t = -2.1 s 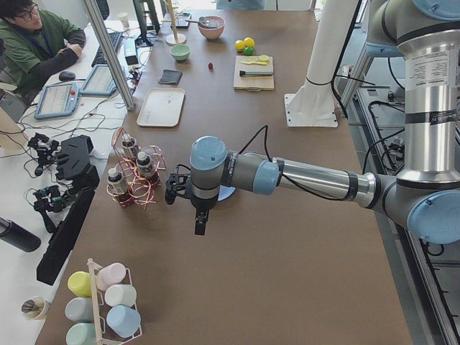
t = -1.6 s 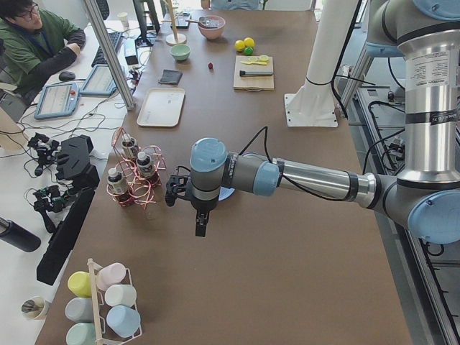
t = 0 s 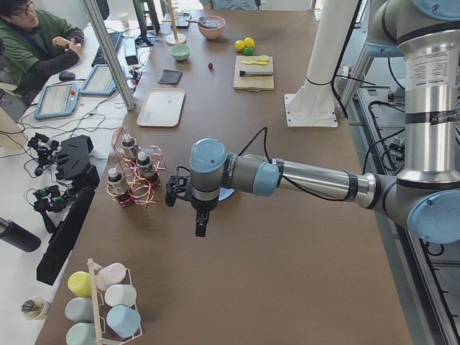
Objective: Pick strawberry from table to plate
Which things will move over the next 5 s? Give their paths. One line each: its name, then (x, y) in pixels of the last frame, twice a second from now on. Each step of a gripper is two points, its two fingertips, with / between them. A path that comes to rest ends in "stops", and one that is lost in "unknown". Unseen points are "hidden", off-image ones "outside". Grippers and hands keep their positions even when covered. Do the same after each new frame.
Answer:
robot's left gripper: (201, 233)/(205, 209) (201, 234)/(205, 209) (201, 234)/(205, 209) (201, 236)/(205, 211) (202, 237)/(205, 212) (202, 237)/(205, 212) (195, 231)/(201, 207) (191, 228)/(198, 204) (185, 219)/(193, 196) (181, 199)/(192, 179) (179, 188)/(190, 170)

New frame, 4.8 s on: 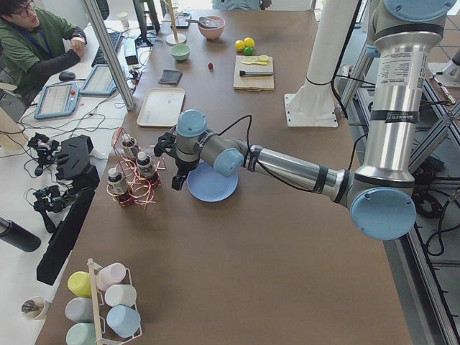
blue plate: (212, 180) (212, 180) (212, 180) (212, 180) (212, 180) (212, 180) (212, 174) (211, 156) (211, 138) (213, 121) (223, 109)
robot's left gripper: (179, 189)/(191, 170) (180, 195)/(190, 176) (188, 203)/(196, 184) (200, 202)/(206, 184) (205, 207)/(211, 189) (206, 207)/(211, 190) (207, 200)/(209, 195) (211, 191)/(211, 190) (205, 158)/(205, 158) (213, 127)/(213, 127) (231, 108)/(231, 108)
robot's right gripper: (223, 4)/(224, 0) (221, 10)/(222, 6) (220, 15)/(221, 12) (219, 18)/(220, 15) (219, 18)/(221, 16) (220, 18)/(221, 16) (221, 18)/(222, 16) (222, 19)/(223, 16) (224, 19)/(226, 16) stops

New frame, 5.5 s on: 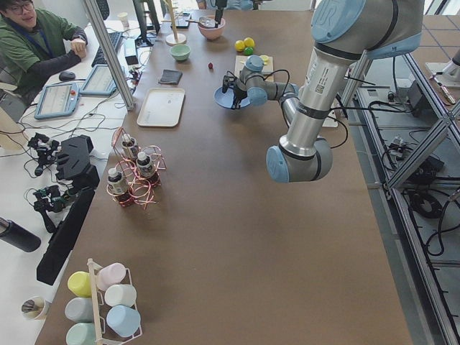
red strawberry: (211, 66) (211, 66) (211, 66) (211, 66) (211, 66) (210, 66) (210, 66) (210, 64) (211, 58) (223, 76) (234, 94)
robot's left gripper: (233, 110)/(233, 109) (233, 112)/(233, 112) (235, 117)/(235, 116) (234, 116)/(236, 108) (235, 117)/(237, 103) (235, 117)/(237, 103) (235, 116)/(237, 103) (227, 116)/(229, 103) (206, 128)/(211, 115) (189, 134)/(194, 122) (182, 157)/(185, 143)
robot's right gripper: (217, 30)/(219, 26) (212, 43)/(215, 39) (212, 51)/(215, 46) (212, 58)/(215, 52) (210, 64)/(213, 57) (210, 68)/(212, 61) (210, 68)/(211, 65) (206, 61)/(207, 59) (211, 59)/(212, 57) (223, 79)/(223, 77) (236, 97)/(236, 94)

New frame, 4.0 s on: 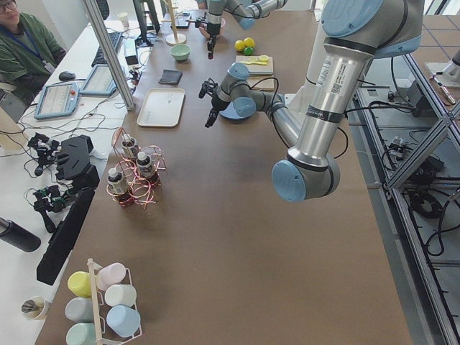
red strawberry: (211, 57) (222, 75) (233, 93) (236, 100) (236, 102) stops
robot's left gripper: (206, 127)/(211, 115) (189, 133)/(195, 121) (182, 155)/(185, 141) (192, 188)/(196, 171) (199, 197)/(202, 177) (199, 198)/(202, 177) (199, 198)/(202, 178) (197, 200)/(201, 180) (193, 220)/(200, 198) (195, 233)/(201, 209) (195, 230)/(200, 205)
robot's right gripper: (210, 59)/(211, 57) (222, 78)/(222, 76) (236, 96)/(236, 94) (231, 104)/(231, 101) (230, 105)/(230, 102) (235, 107)/(234, 104) (234, 107)/(234, 101) (225, 80)/(225, 73) (215, 45)/(215, 39) (220, 17)/(221, 11) (226, 8)/(227, 3)

